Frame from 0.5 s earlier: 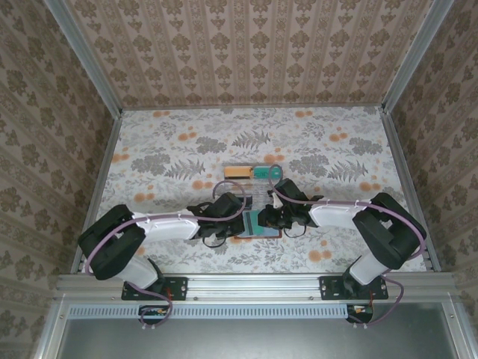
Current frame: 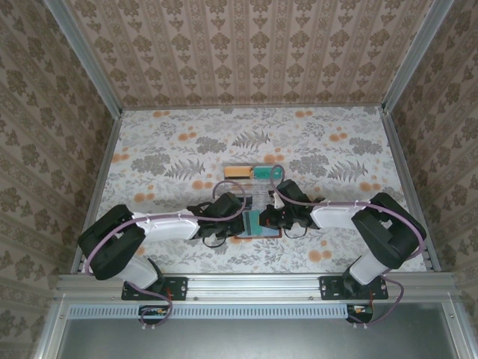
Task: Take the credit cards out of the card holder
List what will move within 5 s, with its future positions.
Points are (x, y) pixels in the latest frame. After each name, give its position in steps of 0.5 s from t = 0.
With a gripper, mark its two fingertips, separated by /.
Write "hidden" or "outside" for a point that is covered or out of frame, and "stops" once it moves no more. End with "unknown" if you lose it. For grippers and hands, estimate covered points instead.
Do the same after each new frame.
teal credit card: (255, 223) (265, 222) (275, 221) (277, 205) (268, 182) hidden hidden hidden hidden (267, 171) (267, 171)
brown card holder with blue sleeves: (258, 224) (263, 224) (267, 224) stops
robot's left gripper: (240, 228)/(241, 228) (239, 228)/(239, 228) (237, 227)/(237, 227) (224, 215)/(238, 211) (200, 197)/(222, 189) (195, 198)/(216, 191) (193, 196)/(212, 188) stops
robot's right gripper: (259, 223)/(260, 223) (270, 222)/(270, 222) (278, 221)/(278, 221) (279, 206)/(279, 206) (274, 181)/(275, 181) (267, 178)/(267, 178) (268, 174)/(268, 173) (270, 172)/(270, 172) (269, 173)/(269, 169) (270, 168)/(271, 160) (271, 166)/(273, 159)

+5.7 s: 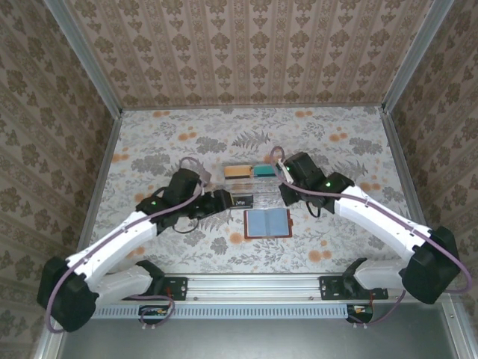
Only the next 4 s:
robot's left gripper: (217, 207)/(231, 201) (242, 217)/(248, 215) (247, 227)/(251, 226) (256, 227)/(259, 227) (262, 227)/(265, 227) (256, 221)/(266, 220) (199, 190)/(224, 184) (129, 192)/(157, 182) (133, 183)/(160, 177)
robot's right gripper: (286, 187)/(286, 187) (287, 218)/(288, 218) (285, 222)/(286, 222) (286, 224)/(286, 224) (283, 225)/(284, 225) (285, 223)/(290, 222) (299, 193)/(323, 193) (321, 171)/(350, 172) (330, 165)/(357, 168)

